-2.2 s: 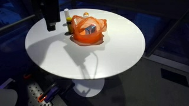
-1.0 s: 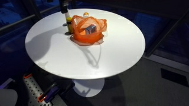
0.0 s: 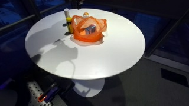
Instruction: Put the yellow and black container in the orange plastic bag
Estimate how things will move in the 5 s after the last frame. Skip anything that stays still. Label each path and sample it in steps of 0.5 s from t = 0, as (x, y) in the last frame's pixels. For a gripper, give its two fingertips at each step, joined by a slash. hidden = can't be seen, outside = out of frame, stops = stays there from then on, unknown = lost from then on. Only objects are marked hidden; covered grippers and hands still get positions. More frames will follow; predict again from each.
gripper: (79, 10)/(68, 4) (80, 9)/(67, 6) (82, 9)/(68, 8) (81, 11)/(66, 9) (78, 14)/(64, 12) (77, 13)/(64, 12) (75, 14)/(63, 13) (74, 15)/(62, 15) (74, 18)/(61, 17) (74, 18)/(61, 18) (75, 20)/(62, 20)

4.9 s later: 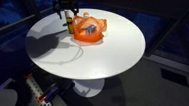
yellow and black container: (70, 25) (70, 25) (72, 21) (75, 13) (81, 7) (87, 2) (88, 5) (86, 13) (84, 19) (83, 21) (83, 22)
gripper: (75, 20)/(62, 19) (73, 21)/(65, 21) (73, 18)/(67, 18) (77, 9)/(71, 9) outside outside outside (90, 10)/(84, 9) (87, 15)/(81, 13) (85, 17)/(79, 15) (86, 18)/(80, 17)

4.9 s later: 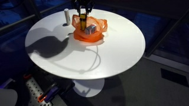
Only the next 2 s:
yellow and black container: (83, 22) (83, 23) (84, 25) stops
gripper: (86, 18)/(80, 17) (87, 18)/(77, 16) (84, 12)/(71, 9) (80, 3)/outside outside

